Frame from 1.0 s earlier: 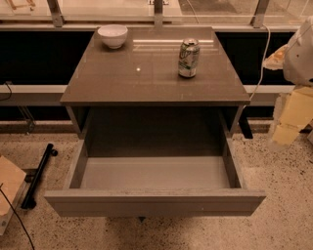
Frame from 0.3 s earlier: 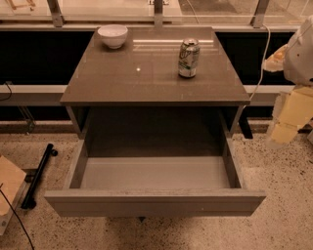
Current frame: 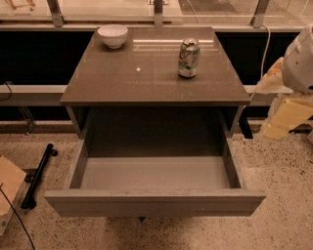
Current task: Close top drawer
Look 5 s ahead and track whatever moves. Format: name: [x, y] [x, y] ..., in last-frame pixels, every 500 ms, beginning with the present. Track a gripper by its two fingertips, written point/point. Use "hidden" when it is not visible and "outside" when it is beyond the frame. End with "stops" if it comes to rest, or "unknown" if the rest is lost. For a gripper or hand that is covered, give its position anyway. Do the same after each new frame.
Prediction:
grey top drawer: [155, 162] [155, 162] [155, 162] [155, 162] [155, 162] [155, 162] [155, 162] [155, 160] [156, 157] [155, 153] [155, 148]
robot gripper with yellow fingers: [255, 90]/[264, 137] [249, 133]/[253, 149] [246, 148]/[249, 154] [243, 154]/[246, 160] [238, 169]/[241, 175] [233, 184]/[235, 190] [229, 195]/[231, 202] [224, 203]/[226, 210] [221, 207]/[223, 214] [219, 201]/[222, 207] [215, 193]/[218, 198]

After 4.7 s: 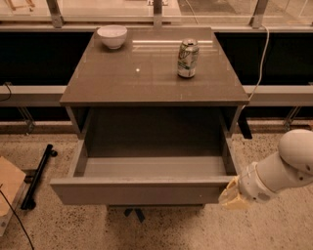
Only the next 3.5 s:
grey top drawer: [155, 152] [155, 146] [155, 141] [155, 135] [155, 129] [155, 125] [155, 123] [155, 122]
robot gripper with yellow fingers: [219, 199]/[222, 205] [213, 189]/[216, 195] [207, 180]/[209, 185] [204, 175]/[206, 180] [201, 170]/[203, 175] [196, 162]/[198, 166] [191, 154]/[192, 158] [191, 152]/[190, 165]

